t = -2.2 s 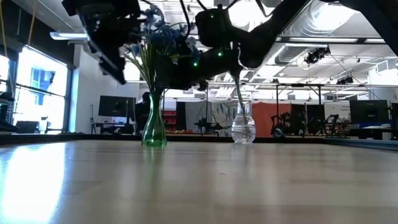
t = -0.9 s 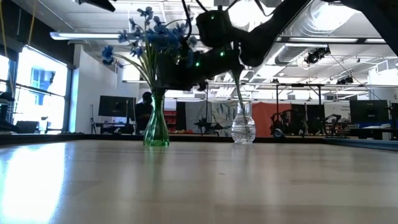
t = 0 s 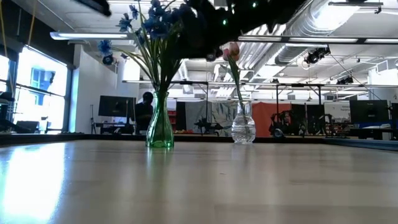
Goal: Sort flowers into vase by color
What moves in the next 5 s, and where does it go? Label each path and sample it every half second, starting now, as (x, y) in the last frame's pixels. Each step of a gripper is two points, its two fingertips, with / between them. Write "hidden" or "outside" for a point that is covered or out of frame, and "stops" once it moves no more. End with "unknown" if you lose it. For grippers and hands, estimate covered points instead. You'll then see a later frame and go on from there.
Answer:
green glass vase: (160, 121) (160, 121) (160, 121) (166, 122) (169, 122) (166, 122) (152, 122) (137, 122) (132, 122) stops
bunch of blue flowers: (156, 54) (159, 54) (160, 54) (167, 54) (169, 54) (166, 58) (155, 66) (144, 72) (136, 73) stops
robot's left gripper: (114, 14)/(113, 7) (132, 75)/(134, 75) (152, 70)/(158, 73) (163, 79)/(169, 81) (170, 81)/(170, 81) (166, 84)/(166, 85) (152, 96)/(152, 96) (134, 99)/(134, 100) (129, 105)/(134, 107) (126, 97)/(133, 99) (127, 95)/(133, 97)
robot's right gripper: (167, 52)/(175, 56) (166, 66)/(175, 68) (166, 61)/(174, 65) (165, 60)/(173, 65) (166, 48)/(174, 53) (196, 48)/(197, 56) (208, 98)/(212, 105) (211, 95)/(214, 104) stops

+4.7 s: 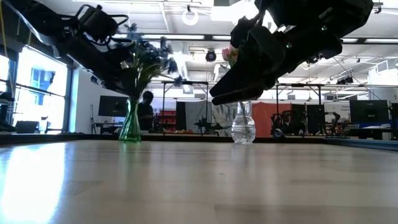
pink tulip: hidden hidden hidden hidden hidden hidden (5, 133) (81, 91) (159, 57) (187, 57) (186, 59)
robot's left gripper: (131, 94)/(137, 95) (120, 94)/(126, 96) (93, 83)/(99, 83) (50, 57)/(54, 52) outside outside outside (109, 86)/(109, 85) (181, 24)/(181, 24) (188, 7)/(188, 7) (188, 10)/(188, 10)
robot's right gripper: (211, 95)/(213, 103) (211, 95)/(213, 103) (211, 95)/(213, 103) (212, 96)/(213, 102) (213, 97)/(212, 101) (211, 94)/(211, 98) (217, 101)/(215, 105) (204, 98)/(198, 104) (218, 63)/(209, 83) (200, 32)/(203, 45) (183, 29)/(186, 36)

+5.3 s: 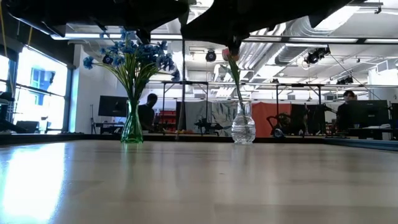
pink tulip: (183, 60) (202, 53) (245, 53) (241, 67) (240, 77) (239, 86) stops
robot's left gripper: (188, 10)/(188, 10) (179, 39)/(179, 34) (167, 71)/(167, 68) (169, 75)/(169, 72) (169, 74)/(169, 71) (169, 74)/(169, 71) (168, 75)/(169, 72) (169, 72)/(170, 68) (162, 55)/(162, 51) (128, 41)/(126, 36) (108, 39)/(106, 34)
robot's right gripper: (183, 33)/(183, 34) (197, 35)/(197, 35) (245, 41)/(245, 41) (243, 45)/(243, 45) (240, 63)/(240, 63) (249, 69)/(256, 71) (271, 43)/(270, 50) (311, 35)/(307, 39) (326, 47)/(326, 47) (330, 46)/(330, 46) (330, 46)/(330, 46)

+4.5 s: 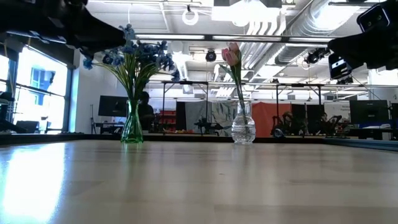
robot's left gripper: (128, 41)/(126, 36) (108, 39)/(106, 34) (101, 42)/(97, 37) (108, 51)/(107, 49) (108, 62)/(107, 60) stops
robot's right gripper: (330, 46)/(330, 46) (330, 46)/(330, 46) (330, 46)/(330, 46) (328, 47)/(328, 47) (317, 54)/(317, 54) stops

